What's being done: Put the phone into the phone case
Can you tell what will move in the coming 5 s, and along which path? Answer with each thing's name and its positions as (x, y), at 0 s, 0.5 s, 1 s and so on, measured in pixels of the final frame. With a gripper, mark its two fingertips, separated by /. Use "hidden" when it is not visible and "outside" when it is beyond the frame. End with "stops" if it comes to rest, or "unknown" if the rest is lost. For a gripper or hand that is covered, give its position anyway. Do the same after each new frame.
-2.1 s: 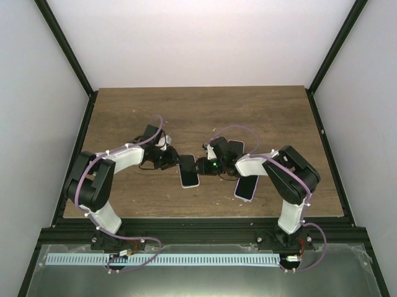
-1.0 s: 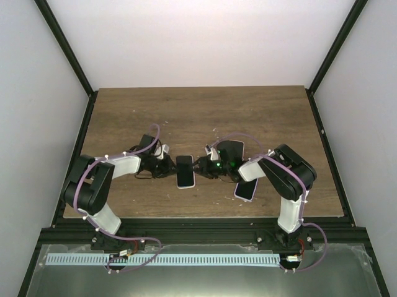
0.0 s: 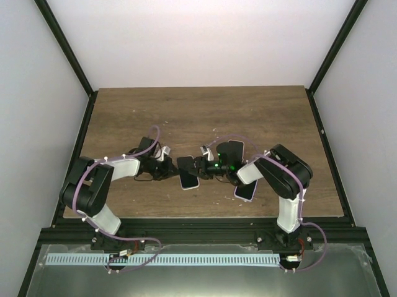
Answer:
black phone in pale pink case: (188, 173) (186, 173) (183, 172) (178, 170) (179, 171) (181, 166) (183, 159) (184, 156) stops
robot's left gripper: (179, 173)/(179, 173) (174, 174)/(177, 171) (174, 172)/(174, 172) (170, 173)/(171, 173) (171, 173)/(171, 173) (168, 172)/(175, 166) (169, 152)/(174, 147) (171, 145)/(172, 143) (172, 143)/(171, 142) stops
robot's right gripper: (184, 167)/(189, 171) (190, 167)/(197, 169) (183, 164)/(190, 167) (180, 159)/(184, 163) (180, 171)/(183, 173) (183, 171)/(184, 171) (187, 160)/(187, 161) stops

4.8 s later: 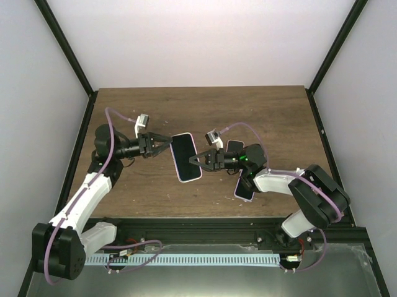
black phone in pale pink case: (186, 158) (186, 157) (185, 150) (185, 142) (186, 142) (188, 142) (190, 145) (191, 150) (190, 157) (190, 162) (192, 163)
robot's left gripper: (172, 142)/(172, 140) (173, 141)/(173, 141) (173, 145)/(174, 141) (175, 155)/(176, 151) (176, 154)/(176, 154) (181, 162)/(182, 159) (181, 160)/(183, 157) (161, 148)/(175, 143) (148, 147)/(166, 145) stops
robot's right gripper: (190, 160)/(189, 160) (190, 160)/(189, 161) (188, 154)/(188, 155) (188, 145)/(188, 146) (188, 145)/(189, 145) (190, 143)/(190, 144) (191, 143)/(191, 144) (197, 157)/(198, 157) (190, 161)/(192, 161) (190, 162)/(194, 163) (188, 156)/(204, 160)

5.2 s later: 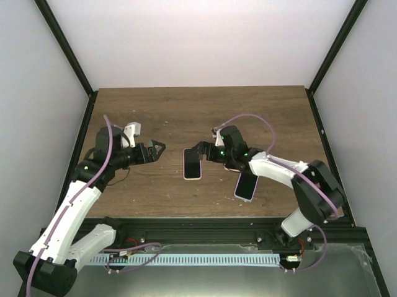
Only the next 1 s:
robot's left gripper: (147, 149)/(165, 146) (144, 144)/(162, 141) (136, 134)/(155, 134)
robot's right gripper: (192, 150)/(208, 153) (212, 141)/(231, 143) (233, 130)/(252, 131)

